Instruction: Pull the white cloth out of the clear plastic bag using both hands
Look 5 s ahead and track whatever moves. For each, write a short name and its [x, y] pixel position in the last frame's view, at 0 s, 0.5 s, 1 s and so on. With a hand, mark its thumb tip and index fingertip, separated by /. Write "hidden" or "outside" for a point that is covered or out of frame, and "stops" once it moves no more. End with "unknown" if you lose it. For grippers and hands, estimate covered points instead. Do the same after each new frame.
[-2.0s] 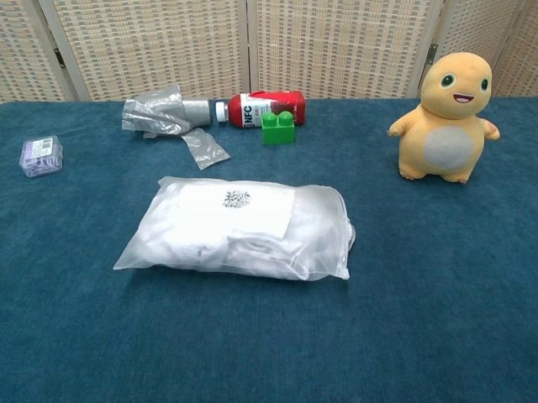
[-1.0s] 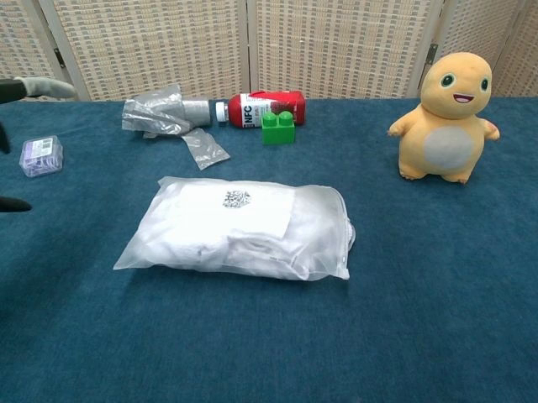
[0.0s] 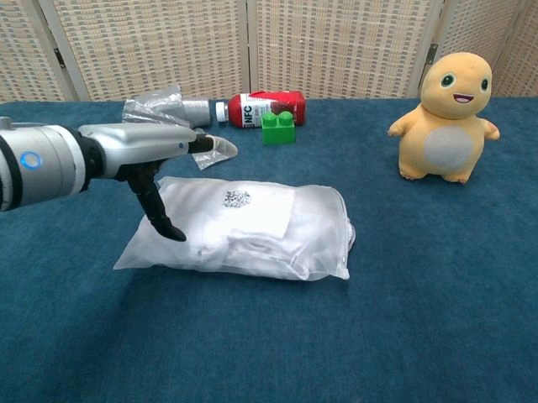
clear plastic bag: [241, 228] [241, 232] [242, 235] [246, 228] [249, 215] [244, 194] [252, 176] [258, 165] [262, 162] [271, 154] [269, 149]
white cloth: [244, 229] [244, 232] [245, 235] [248, 229] [249, 217] [244, 197] [252, 179] [258, 167] [263, 164] [272, 155] [272, 151]
left robot hand: [185, 239]/[236, 153] [192, 251]/[240, 175] [195, 258]/[245, 187] [203, 248]/[250, 182] [212, 233]/[243, 181] [224, 211]/[246, 160] [235, 193]/[253, 138] [242, 183]/[258, 123] [246, 180]/[261, 118] [253, 171]/[269, 107] [256, 165]/[270, 99]
right robot hand: outside outside outside outside outside outside [518, 149]/[500, 110] [488, 142]/[472, 103] [445, 138]/[430, 99] [409, 144]/[392, 102] [399, 151]/[376, 93]

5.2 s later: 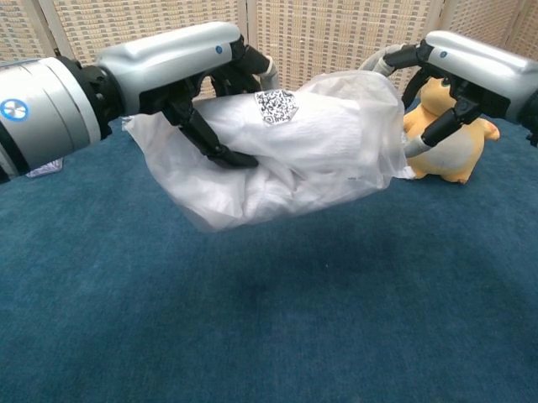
clear plastic bag: [269, 148] [261, 149] [256, 151] [250, 154] [246, 169] [253, 190] [268, 190] [277, 185] stops
white cloth: [272, 149] [266, 149] [262, 151] [257, 153] [254, 166] [261, 184] [274, 185] [284, 181] stops
left robot hand: [257, 163]/[271, 96] [257, 163]/[271, 96] [254, 163]/[266, 100] [239, 168]/[249, 110] [211, 190]/[235, 125] [185, 219]/[233, 141] [179, 231]/[224, 164] [184, 263]/[219, 213] [207, 282]/[249, 227] [218, 283]/[254, 232] [225, 281]/[251, 238]
right robot hand: [395, 154]/[369, 90] [377, 153]/[344, 89] [364, 147]/[331, 90] [350, 132]/[325, 86] [330, 129]/[308, 88] [322, 142]/[299, 102] [342, 150]/[321, 113] [353, 147]/[333, 112] stops

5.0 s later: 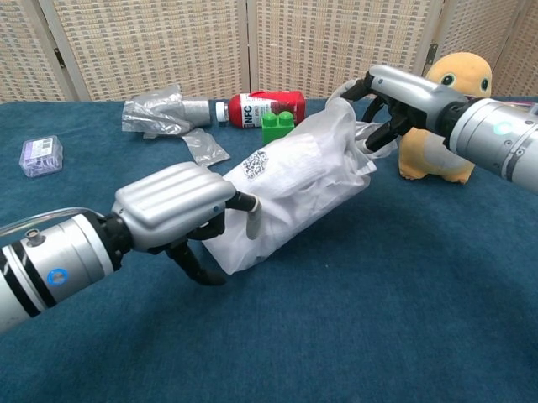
clear plastic bag: [278, 183] [278, 183] [281, 181] [285, 175] [243, 175] [192, 178] [158, 181] [141, 177] [136, 173] [144, 174] [153, 177]
white cloth: [285, 181] [285, 181] [288, 179] [300, 169] [318, 160] [334, 154] [338, 154] [337, 153] [336, 156] [335, 173] [335, 193]
left robot hand: [225, 281]/[251, 238] [225, 272]/[243, 243] [226, 258]/[238, 243] [204, 230]/[210, 224] [145, 209]/[150, 204] [89, 195]/[94, 190] [62, 188]/[67, 183] [42, 173]/[47, 169] [38, 171]/[47, 168] [46, 174]/[68, 132] [56, 177]/[92, 87]
right robot hand: [356, 148]/[335, 113] [355, 150]/[335, 114] [358, 151]/[338, 116] [374, 130]/[365, 102] [384, 106]/[379, 82] [390, 88]/[385, 65] [391, 81]/[388, 56] [396, 75]/[395, 48] [393, 84]/[392, 55] [404, 96]/[388, 54] [419, 108]/[383, 50]

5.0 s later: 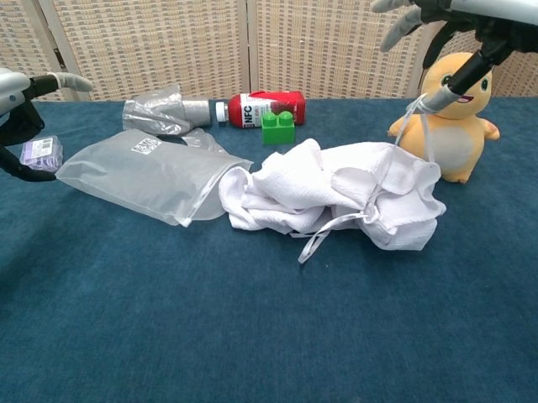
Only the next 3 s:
left robot hand: [56, 177]/[92, 87] [64, 184]/[102, 96] [70, 186]/[107, 99] [64, 178]/[99, 96] [35, 174]/[71, 94] [3, 178]/[45, 97] outside
right robot hand: [419, 108]/[383, 50] [445, 166]/[400, 113] [464, 172]/[419, 121] [487, 141]/[453, 80] [508, 114]/[483, 43] outside outside

